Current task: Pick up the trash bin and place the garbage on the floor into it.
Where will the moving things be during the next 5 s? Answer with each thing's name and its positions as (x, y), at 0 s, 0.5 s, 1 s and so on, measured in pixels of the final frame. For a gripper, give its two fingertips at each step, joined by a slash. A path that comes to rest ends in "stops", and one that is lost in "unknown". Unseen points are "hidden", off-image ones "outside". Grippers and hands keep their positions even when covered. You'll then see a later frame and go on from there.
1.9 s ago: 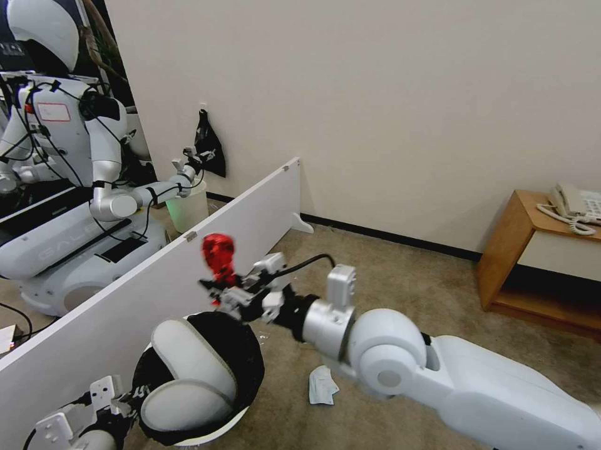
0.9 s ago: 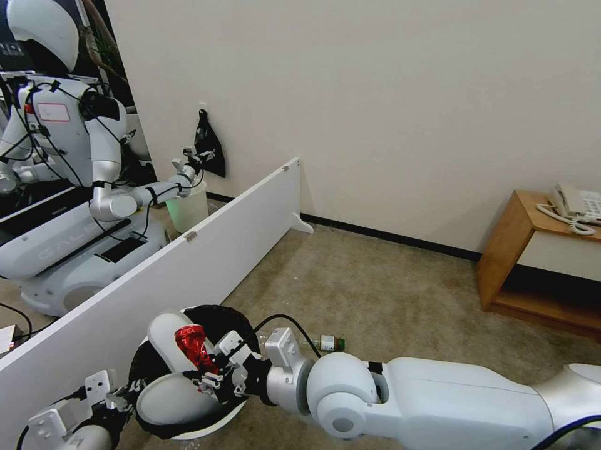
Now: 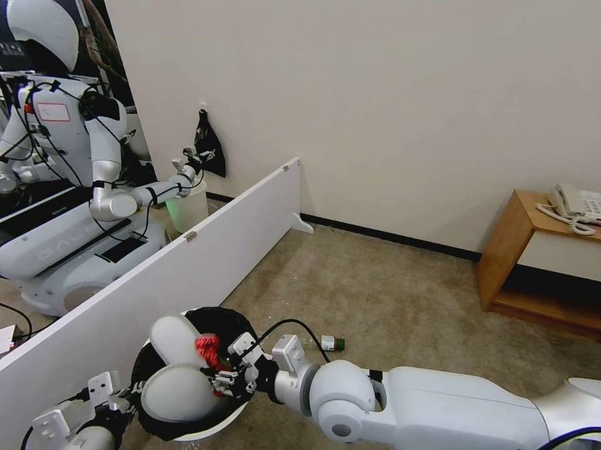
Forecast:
trash bin with black liner: (195, 374) (196, 375) (197, 376) (196, 378) (186, 380) (183, 381) (180, 383) (181, 383) stops
crushed red can: (212, 362) (222, 374) (226, 378) (225, 380) (216, 382) (213, 383) (210, 385) (212, 385) stops
white slipper: (189, 357) (189, 358) (187, 359) (186, 360) (176, 361) (172, 363) (169, 364) (170, 365) stops
white slipper: (184, 394) (185, 399) (186, 402) (184, 404) (174, 407) (171, 408) (167, 410) (169, 411) stops
robot's left gripper: (149, 375)/(150, 375) (151, 376)/(152, 376) (150, 378)/(151, 377) (147, 379)/(148, 379) (135, 382)/(136, 381) (126, 384)/(127, 384) (128, 387)/(129, 386) (132, 388)/(133, 388) stops
robot's right gripper: (225, 351)/(203, 373) (231, 342)/(199, 374) (224, 315)/(190, 343) (236, 251)/(193, 275) (312, 205)/(273, 211) (374, 255)/(337, 254) (368, 348)/(332, 349) (365, 366)/(331, 367) (352, 368)/(319, 371) (335, 377)/(304, 381) (338, 379)/(308, 383)

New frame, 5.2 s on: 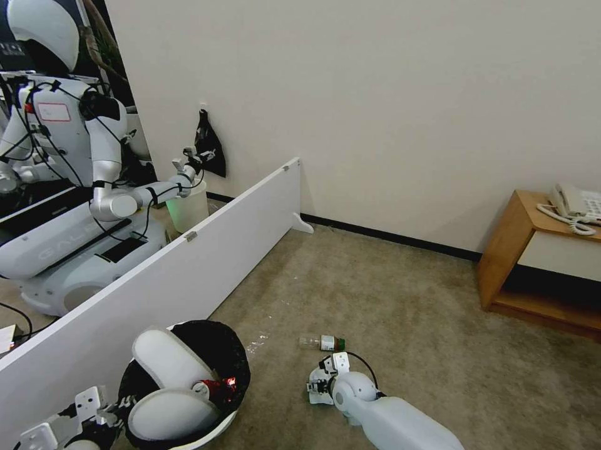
trash bin with black liner: (184, 386) (185, 386) (186, 386) (188, 386) (190, 385) (193, 383) (193, 380) (194, 376) stops
crushed red can: (215, 388) (216, 389) (217, 389) (218, 389) (220, 387) (223, 385) (223, 382) (224, 378) hidden hidden hidden
light blue face mask: (323, 385) (322, 385) (320, 385) (319, 386) (316, 381) (296, 364) (251, 352) (206, 340) (192, 349) (208, 361) (217, 362)
white slipper: (174, 368) (175, 368) (176, 368) (177, 368) (180, 368) (182, 365) (182, 362) (182, 359) stops
white slipper: (173, 414) (174, 414) (175, 414) (177, 414) (180, 412) (182, 409) (183, 406) (183, 403) stops
robot's left gripper: (136, 391)/(137, 390) (137, 392)/(138, 392) (139, 391)/(140, 391) (140, 391)/(141, 390) (143, 390)/(144, 390) (146, 386)/(148, 385) (147, 381)/(148, 380) (148, 378)/(149, 377) (146, 375)/(147, 375) (149, 375)/(150, 375) (151, 377)/(152, 376)
robot's right gripper: (339, 380)/(310, 385) (331, 383)/(310, 387) (330, 384)/(313, 388) (321, 391)/(318, 391) (317, 392)/(317, 392) (323, 335)/(323, 335) (259, 265)/(258, 265) (195, 312)/(195, 312) (199, 357)/(198, 357) (217, 363)/(216, 363) (226, 361)/(222, 364)

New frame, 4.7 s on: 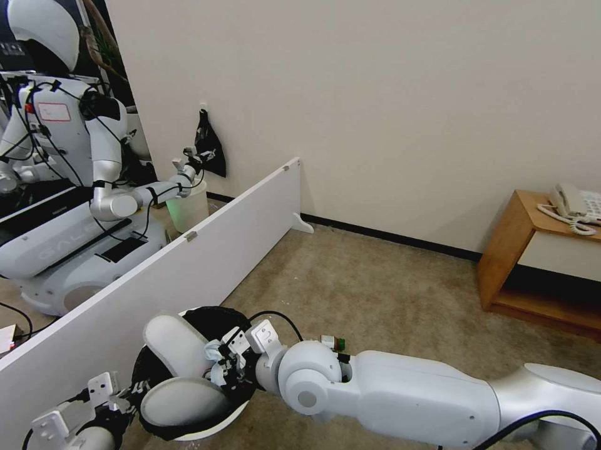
clear bottle with green cap: (322, 343) (322, 343) (322, 343) (322, 343) hidden hidden (322, 343) (322, 344) (323, 347) (323, 350) (324, 358)
white slipper: (184, 355) (185, 356) (186, 358) (186, 359) (184, 358) (179, 358) (173, 358) stops
robot's left gripper: (150, 376)/(151, 375) (152, 378)/(153, 378) (152, 378)/(153, 377) (153, 379)/(154, 378) (151, 378)/(152, 378) (147, 379)/(148, 378) (138, 380)/(139, 379) (135, 382)/(136, 382) (134, 383)/(134, 383) (137, 383)/(138, 383) (141, 382)/(142, 381)
robot's right gripper: (223, 363)/(223, 363) (230, 355)/(218, 365) (236, 343)/(204, 369) (230, 334)/(195, 360) (234, 309)/(194, 335) (261, 243)/(217, 257) (390, 148)/(350, 145) (475, 184)/(426, 188) (490, 219)/(439, 223) (498, 233)/(446, 237) (496, 249)/(442, 253)

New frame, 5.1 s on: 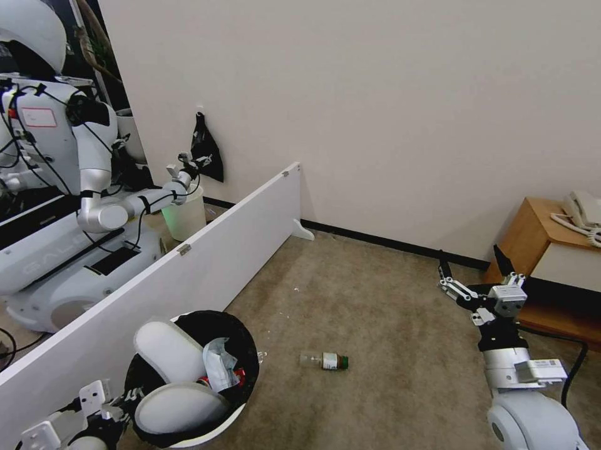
clear bottle with green cap: (324, 361) (326, 384) stops
robot's right gripper: (497, 251)/(442, 255) (496, 252)/(442, 256) (493, 253)/(439, 258) (450, 250)/(404, 262) (367, 296)/(333, 313) (353, 354)/(326, 379) (350, 359)/(328, 385) (351, 358)/(329, 384) (346, 360)/(325, 385) (324, 368)/(305, 393) (322, 378)/(306, 401)

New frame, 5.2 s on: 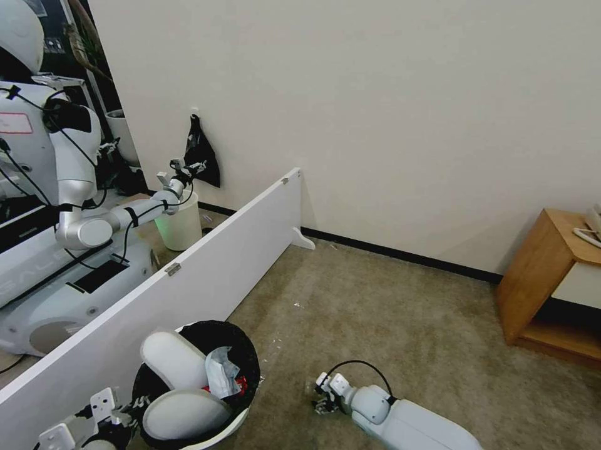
trash bin with black liner: (195, 386) (198, 386) (200, 386) (202, 384) (204, 381) (207, 377) stops
crushed red can: (224, 386) (226, 387) (228, 387) (230, 385) (231, 382) (234, 378) (235, 377) (234, 376) hidden hidden (235, 377)
light blue face mask: (223, 372) (224, 372) (225, 372) (227, 370) (229, 367) (232, 363) stops
clear bottle with green cap: (329, 389) (330, 386) (332, 383) (327, 361) (317, 305) (272, 267) (221, 282) (187, 322) (196, 339) (205, 348) (213, 354)
white slipper: (181, 368) (184, 368) (186, 368) (188, 366) (190, 363) (193, 360) stops
white slipper: (187, 414) (189, 414) (191, 412) (193, 411) (195, 407) (198, 404) stops
robot's left gripper: (149, 392)/(150, 391) (152, 391)/(152, 390) (153, 390)/(154, 390) (156, 388)/(157, 387) (158, 385)/(158, 384) (161, 379)/(162, 379) stops
robot's right gripper: (333, 380)/(317, 404) (348, 385)/(335, 403) (345, 386)/(336, 398) (341, 363)/(331, 374) (333, 306)/(322, 316) (292, 263)/(277, 276) (224, 284)/(208, 302) (207, 327)/(191, 347) (215, 345)/(201, 365) (225, 352)/(212, 370) (233, 357)/(220, 375)

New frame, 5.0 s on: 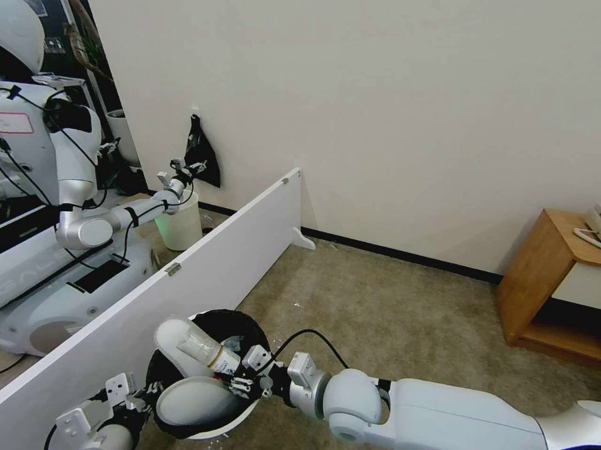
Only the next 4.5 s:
clear bottle with green cap: (213, 354) (218, 371) (217, 377) (217, 382) (213, 382) (209, 382) (209, 384) (214, 386) stops
robot's left gripper: (163, 377)/(163, 376) (163, 378)/(164, 377) (163, 378)/(163, 378) (162, 378)/(162, 378) (161, 377)/(161, 377) (149, 377)/(150, 377) (151, 379)/(152, 379) (156, 377)/(157, 376) (159, 375)/(159, 375) (161, 374)/(162, 374)
robot's right gripper: (233, 357)/(220, 375) (241, 344)/(216, 381) (247, 311)/(215, 348) (252, 258)/(215, 288) (310, 196)/(271, 207) (471, 151)/(428, 143) (488, 216)/(435, 215) (477, 263)/(421, 269) (476, 279)/(421, 286) (487, 288)/(430, 294)

